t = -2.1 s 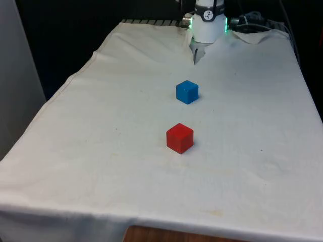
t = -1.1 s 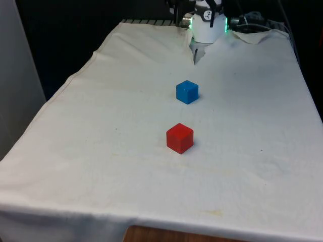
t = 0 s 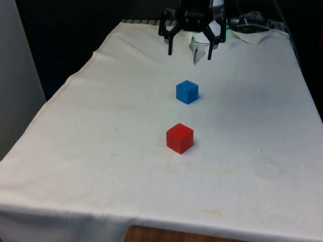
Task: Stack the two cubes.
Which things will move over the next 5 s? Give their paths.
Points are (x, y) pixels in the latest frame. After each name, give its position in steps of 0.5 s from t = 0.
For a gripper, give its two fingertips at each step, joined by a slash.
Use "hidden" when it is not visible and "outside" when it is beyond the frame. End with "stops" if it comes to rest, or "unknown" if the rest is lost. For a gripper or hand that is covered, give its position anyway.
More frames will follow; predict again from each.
black two-finger gripper: (170, 54)/(209, 59) (169, 73)/(208, 78) (170, 93)/(210, 98) (173, 106)/(212, 112) (176, 114)/(212, 121) (177, 118)/(212, 127) (177, 118)/(209, 129) (168, 126)/(200, 139) (162, 127)/(193, 142) (162, 131)/(188, 145) (164, 135)/(184, 147)

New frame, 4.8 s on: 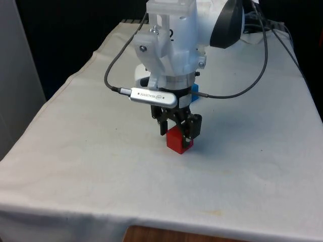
red cube: (180, 138) (177, 137) (176, 118) (175, 99) (176, 79) (181, 64) (189, 58) (194, 56) (199, 54) (203, 52) (204, 49)
black two-finger gripper: (164, 134)/(185, 147) (166, 136)/(182, 147) (165, 118)/(182, 128) (164, 99)/(181, 109) (164, 80)/(183, 89) (169, 65)/(188, 73) (177, 59)/(196, 66) (182, 57)/(201, 64) (187, 56)/(206, 63) (191, 54)/(210, 61) (192, 51)/(212, 58)

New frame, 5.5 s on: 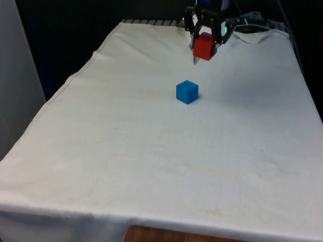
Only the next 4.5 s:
red cube: (205, 46) (206, 54) (207, 61) (204, 65) (193, 70) (187, 77) (185, 79) stops
black two-finger gripper: (194, 49)/(213, 55) (195, 56)/(215, 62) (196, 63)/(216, 69) (194, 67)/(212, 72) (183, 72)/(201, 77) (177, 78)/(194, 84) (172, 77)/(195, 85) (170, 73)/(198, 82) (172, 59)/(201, 67) (171, 49)/(203, 57)

